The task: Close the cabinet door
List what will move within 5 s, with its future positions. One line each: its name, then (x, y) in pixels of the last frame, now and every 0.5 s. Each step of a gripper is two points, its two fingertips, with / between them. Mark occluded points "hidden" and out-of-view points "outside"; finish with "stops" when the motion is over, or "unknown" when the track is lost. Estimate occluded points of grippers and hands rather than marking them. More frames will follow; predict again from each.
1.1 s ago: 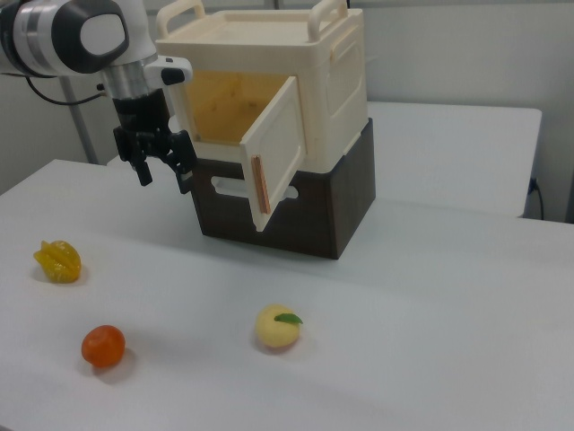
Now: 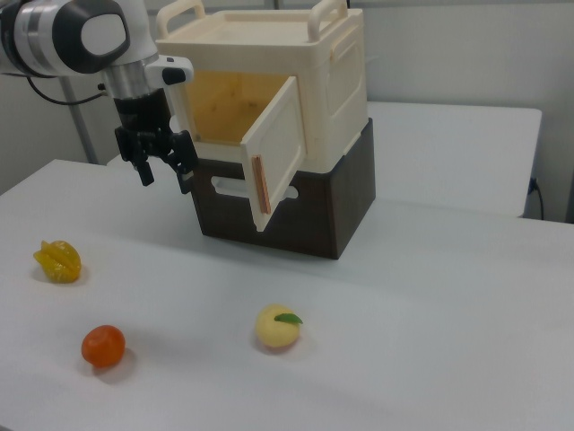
cream cabinet door with orange handle: (275, 151) (275, 151) (275, 151) (275, 151) (275, 151) (267, 148) (252, 141) (236, 135) (234, 128) (238, 122) (242, 116)
gripper: (187, 191)/(152, 184) (177, 195)/(166, 193) (175, 187)/(175, 187) (187, 131)/(186, 131) (224, 104)/(224, 104) (273, 106)/(273, 106) (273, 132)/(272, 132) (222, 117)/(222, 116) (209, 107)/(209, 107) (219, 101)/(218, 101) (224, 89)/(224, 89)

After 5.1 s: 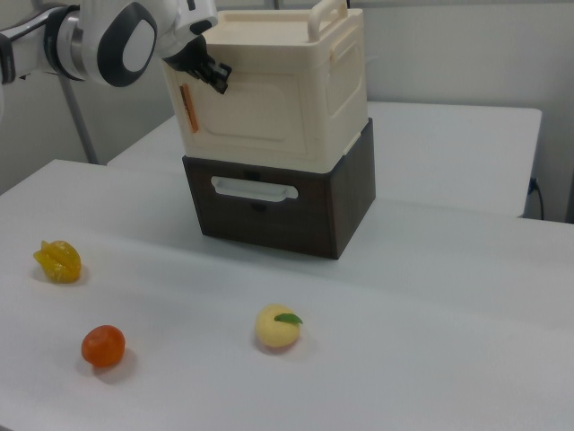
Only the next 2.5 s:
gripper: (224, 89)/(224, 89) (221, 113)/(220, 113) (179, 164)/(179, 163) (161, 180)/(161, 180) (179, 185)/(158, 183) (181, 186)/(142, 182)

